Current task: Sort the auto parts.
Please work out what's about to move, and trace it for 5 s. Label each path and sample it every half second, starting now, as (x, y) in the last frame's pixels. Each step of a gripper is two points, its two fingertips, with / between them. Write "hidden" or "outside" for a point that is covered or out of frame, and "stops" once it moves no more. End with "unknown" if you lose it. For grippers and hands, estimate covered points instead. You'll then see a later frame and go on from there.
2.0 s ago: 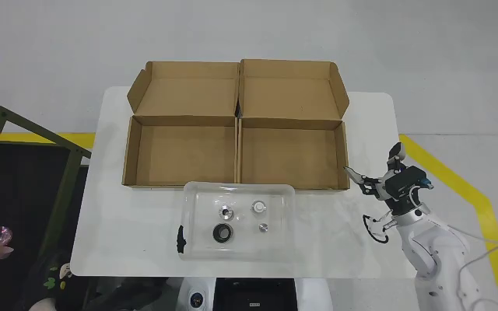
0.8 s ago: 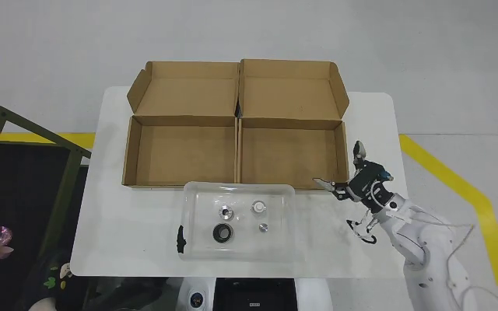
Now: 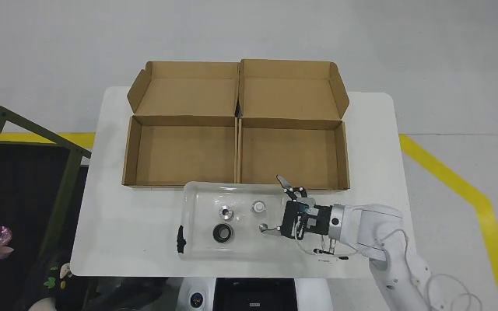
small white bottle: (258, 207) (258, 207) (258, 207) (258, 207) (255, 211) (256, 195) (257, 178) (259, 160) (262, 140) stops
robot's right gripper: (263, 234)/(275, 178) (252, 244)/(258, 188) (249, 243)/(254, 190) (248, 220)/(251, 198) (244, 219)/(245, 202) (242, 209)/(244, 191) (249, 189)/(252, 171) (251, 159)/(256, 143) (254, 141)/(260, 127) (253, 142)/(260, 130) (250, 148)/(264, 123)

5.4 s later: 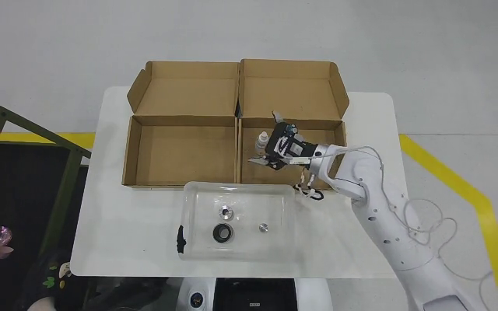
small silver metal cap: (263, 228) hidden hidden hidden (263, 228) (263, 228) (263, 228) (255, 217) (246, 204) (247, 186) (261, 168)
robot's right gripper: (249, 162)/(271, 115) (247, 203)/(264, 148) (246, 236)/(256, 179) (251, 250)/(258, 195) (257, 246)/(264, 195) (260, 241)/(264, 200) (260, 229)/(261, 217) (252, 223)/(252, 217) (240, 208)/(241, 202) (244, 190)/(246, 184) (259, 168)/(261, 162)

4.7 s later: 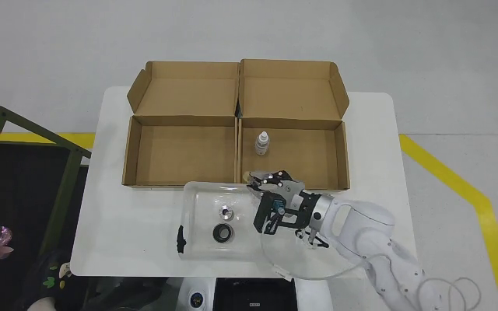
small silver metal cap: (250, 178) (264, 166) hidden hidden hidden hidden (279, 150) stops
robot's right gripper: (249, 181)/(251, 175) (263, 166)/(265, 161) (274, 148)/(276, 144) (276, 150)/(278, 146) (273, 156)/(279, 144) (270, 159)/(281, 136) (244, 192)/(250, 163) (226, 214)/(229, 184) (228, 221)/(229, 194) (228, 221)/(229, 196) (224, 223)/(224, 198)

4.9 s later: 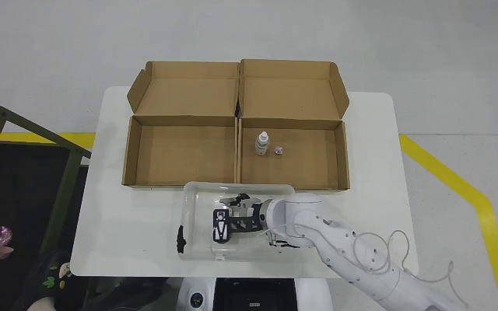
silver metal bushing: (226, 212) (226, 212) (220, 212) (210, 210) (207, 191) (206, 166) hidden hidden hidden hidden hidden
robot's right gripper: (225, 223)/(225, 198) (223, 223)/(222, 199) (217, 219)/(217, 204) (207, 218)/(206, 202) (203, 197)/(204, 179) (202, 173)/(205, 156) (204, 149)/(208, 133) (205, 145)/(210, 131) (209, 143)/(214, 130) (207, 145)/(214, 127) (186, 165)/(190, 142)

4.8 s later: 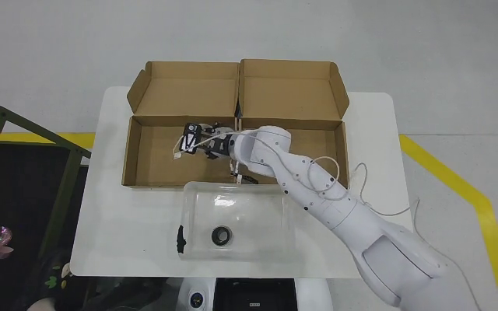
black ring bearing: (221, 236) (221, 236) (221, 236) (221, 236) (221, 236) (217, 230) (212, 222) (208, 210) (203, 192) (204, 167) (205, 151)
robot's right gripper: (197, 147)/(202, 127) (188, 198)/(188, 170) (201, 229)/(201, 200) (216, 252)/(215, 209) (219, 253)/(218, 210) (215, 244)/(214, 213) (210, 233)/(209, 211) (205, 225)/(205, 201) (198, 206)/(199, 180) (199, 179)/(202, 154) (200, 162)/(205, 140)

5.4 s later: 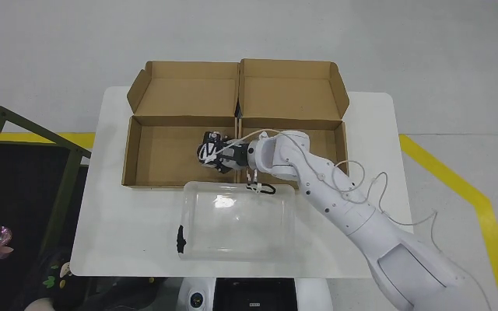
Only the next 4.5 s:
robot's right gripper: (203, 163)/(207, 144) (205, 165)/(209, 146) (206, 167)/(211, 145) (195, 169)/(201, 137) (199, 173)/(209, 130) (245, 160)/(269, 117) (293, 171)/(334, 129) (317, 169)/(363, 135) stops

